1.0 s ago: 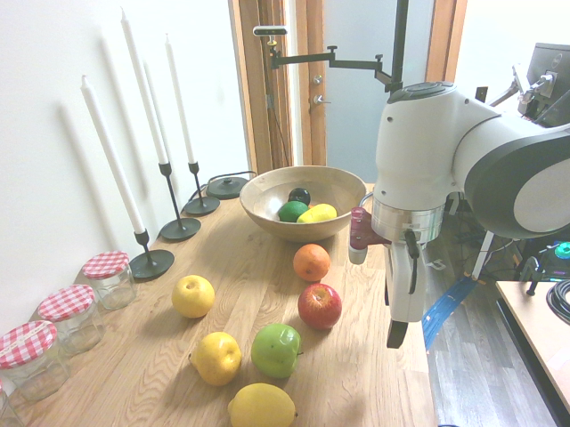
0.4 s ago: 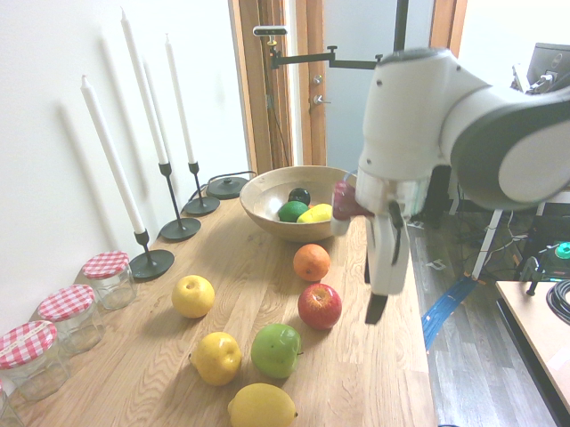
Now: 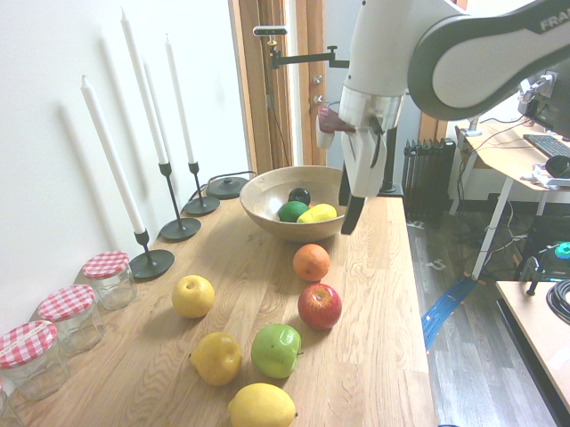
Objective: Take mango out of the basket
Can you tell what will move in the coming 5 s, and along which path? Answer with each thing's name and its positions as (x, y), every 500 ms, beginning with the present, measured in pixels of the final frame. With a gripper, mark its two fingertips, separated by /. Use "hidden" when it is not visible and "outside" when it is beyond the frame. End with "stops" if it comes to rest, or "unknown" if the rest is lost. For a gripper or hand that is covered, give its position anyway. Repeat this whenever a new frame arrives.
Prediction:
yellow mango: (316, 216) (316, 216) (316, 216) (316, 216) (316, 216) (315, 217) (315, 218) (309, 210) (289, 187) (262, 238) (243, 281)
gripper: (343, 205)/(346, 231) (328, 174)/(328, 193) (349, 175)/(349, 191) (346, 189)/(347, 205) (339, 196)/(338, 213) (329, 207)/(328, 225) (324, 210)/(323, 229) (321, 215)/(320, 225) (295, 168)/(291, 177) (255, 238)/(248, 254) (259, 270)/(250, 287)

